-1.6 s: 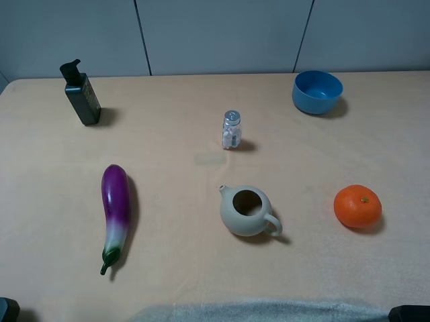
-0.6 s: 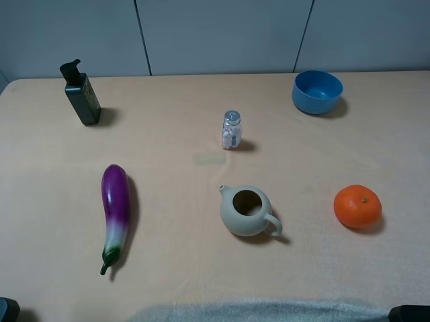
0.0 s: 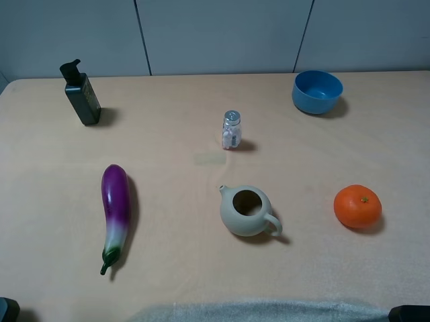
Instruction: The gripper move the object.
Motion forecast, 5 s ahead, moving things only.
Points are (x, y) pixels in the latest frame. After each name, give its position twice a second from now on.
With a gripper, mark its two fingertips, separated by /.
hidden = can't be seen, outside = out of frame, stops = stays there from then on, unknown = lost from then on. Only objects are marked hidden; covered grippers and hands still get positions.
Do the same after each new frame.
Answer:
black robot gripper: outside outside outside outside outside outside (0, 50)/(34, 60) (2, 66)/(59, 75) (19, 75)/(76, 82) (35, 84)/(87, 89) (49, 93)/(98, 97)

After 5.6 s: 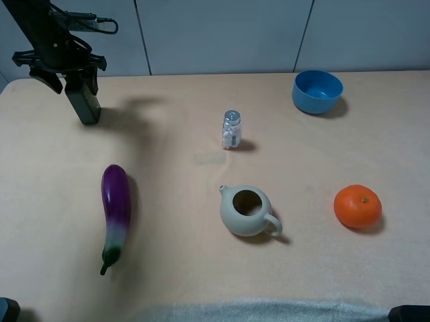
dark green pump bottle: (81, 93) (80, 94) (80, 94) (76, 84) (72, 64) (99, 64) (148, 74) (165, 70) (179, 66) (191, 69) (201, 87)
black robot gripper: (59, 93)/(95, 94) (67, 93)/(89, 93) (67, 92)/(89, 93) (62, 82)/(85, 83) (58, 63)/(83, 65) (85, 62)/(111, 66) (135, 69)/(160, 75) (152, 65)/(176, 72) (166, 61)/(189, 69) (179, 65)/(201, 73) (188, 82)/(210, 90)

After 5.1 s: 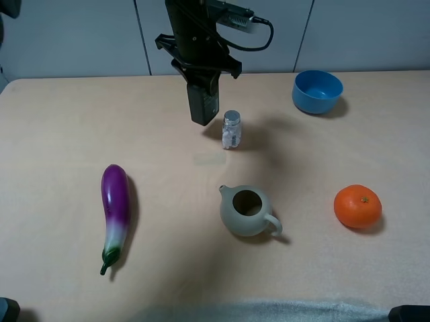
dark green pump bottle: (203, 91) (206, 100) (206, 101) (206, 108) stops
black robot gripper: (191, 87)/(212, 95) (194, 96)/(215, 104) (194, 96)/(215, 104) (190, 92)/(218, 104) (189, 91)/(220, 104) (191, 85)/(223, 98) (186, 58)/(222, 71) (173, 10)/(220, 24) (129, 1)/(184, 18) (75, 9)/(134, 31) (0, 39)/(79, 64)

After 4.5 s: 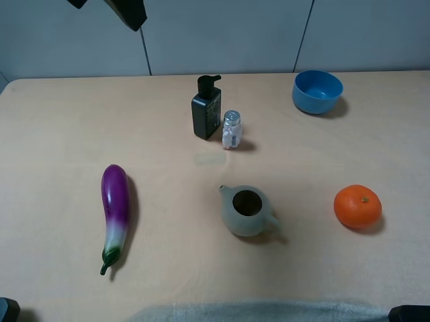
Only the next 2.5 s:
black robot gripper: (79, 7)/(136, 30) (0, 39)/(79, 64) outside outside outside outside

